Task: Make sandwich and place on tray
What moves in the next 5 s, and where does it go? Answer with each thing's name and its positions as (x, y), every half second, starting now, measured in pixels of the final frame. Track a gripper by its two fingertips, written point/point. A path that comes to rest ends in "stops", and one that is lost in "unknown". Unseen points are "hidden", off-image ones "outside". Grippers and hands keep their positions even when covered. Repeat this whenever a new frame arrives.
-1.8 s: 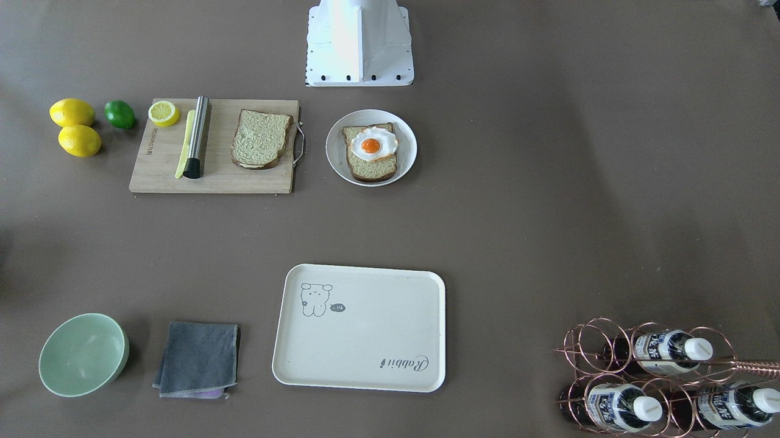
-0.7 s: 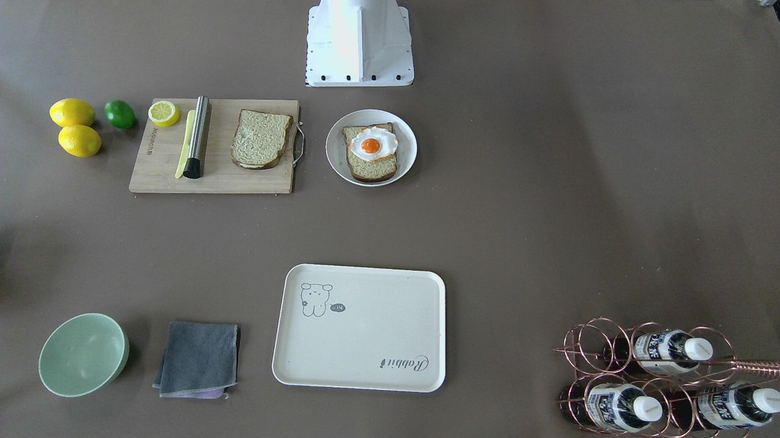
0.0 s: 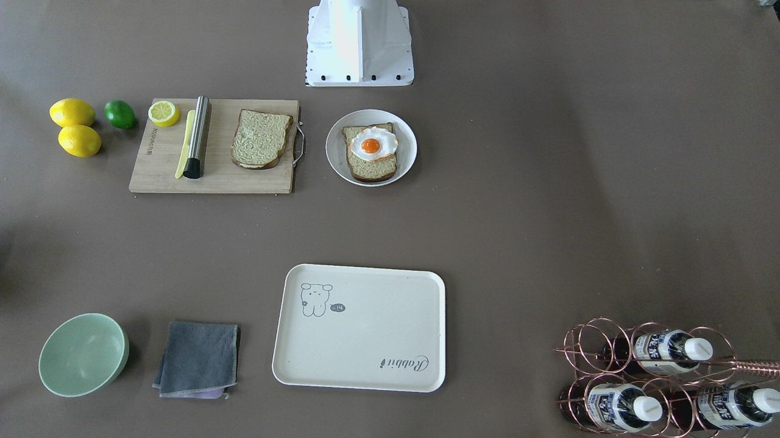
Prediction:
robot's left gripper: outside outside outside outside/(775, 147) (756, 167)/(710, 151) (669, 181)/(626, 169) (642, 179)/(599, 167) (637, 182)/(594, 169) stops
robot's right gripper: outside outside outside (35, 182)/outside (176, 171)/(131, 186) (250, 135)/(210, 144) (260, 123)/(223, 126) (261, 121)/(230, 124) (257, 121)/(232, 123) (258, 117)/(233, 119) (258, 116)/(238, 117)

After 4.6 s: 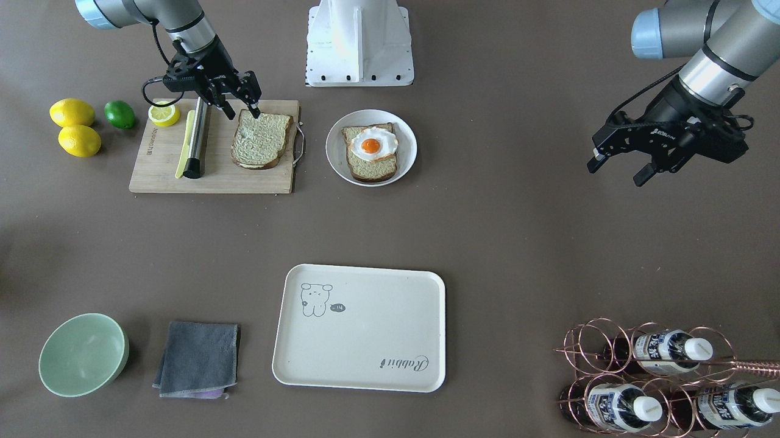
plain bread slice: (261, 139) (262, 140) (264, 141) (269, 140) (284, 136) (302, 134) (330, 138) (357, 142) (370, 143) stops
robot's right gripper: (258, 117)/(234, 118) (259, 116)/(238, 117) (259, 115)/(239, 116) (252, 117)/(250, 117) (253, 114)/(251, 115) (290, 100)/(288, 101) (336, 108)/(334, 109) (346, 115)/(345, 116) stops

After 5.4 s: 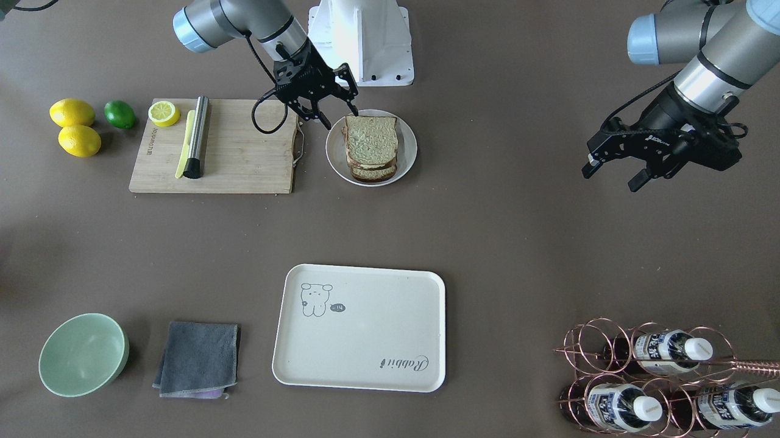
plain bread slice: (372, 142) (372, 142) (372, 142) (372, 142) (372, 142) (372, 142) (372, 142) (371, 143) (367, 146) (363, 149) (361, 176)
round white plate: (370, 147) (370, 147) (370, 147) (370, 147) (370, 147) (370, 147) (370, 147) (370, 148) (367, 151) (364, 154) (362, 181)
bread slice with fried egg: (370, 151) (370, 151) (370, 151) (370, 151) (370, 151) (370, 151) (370, 151) (370, 151) (367, 154) (364, 158) (363, 185)
robot's left gripper: (629, 188)/(586, 175) (618, 189)/(575, 175) (575, 185)/(534, 174) (514, 175)/(475, 166) (474, 157)/(437, 149) (444, 144)/(411, 137) (429, 151)/(411, 146) (419, 152)/(407, 148) (414, 152)/(409, 151) (407, 153)/(406, 153) (407, 170)/(406, 169)
robot's right gripper: (356, 116)/(335, 126) (315, 153)/(275, 166) (193, 202)/(141, 213) (16, 210)/outside outside outside stops

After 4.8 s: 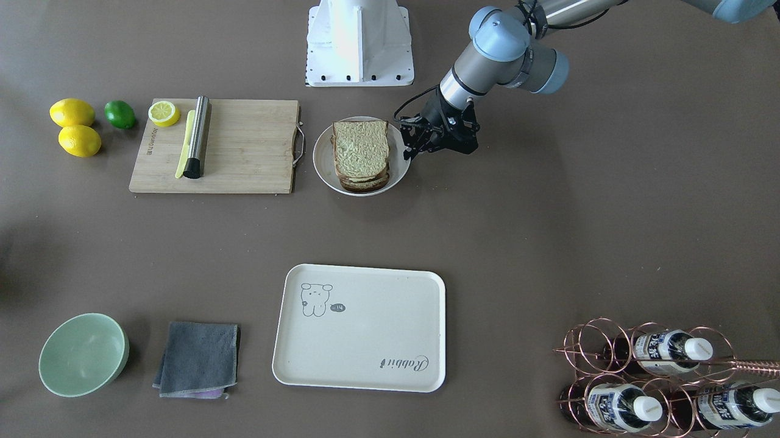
plain bread slice: (361, 151) (361, 205) (362, 260) (360, 300) (352, 311) (346, 319) stops
round white plate: (362, 156) (363, 210) (364, 265) (364, 304) (357, 317) (352, 326) stops
bread slice with fried egg: (362, 159) (364, 215) (365, 271) (365, 311) (358, 322) (352, 330) stops
robot's left gripper: (407, 160)/(405, 160) (407, 188)/(406, 188) (414, 252)/(413, 252) (421, 303)/(420, 303) (411, 315)/(410, 315) (402, 310)/(400, 310) (439, 301)/(400, 302) (494, 219)/(451, 218) (591, 158)/(546, 154) (776, 135)/(724, 128) outside

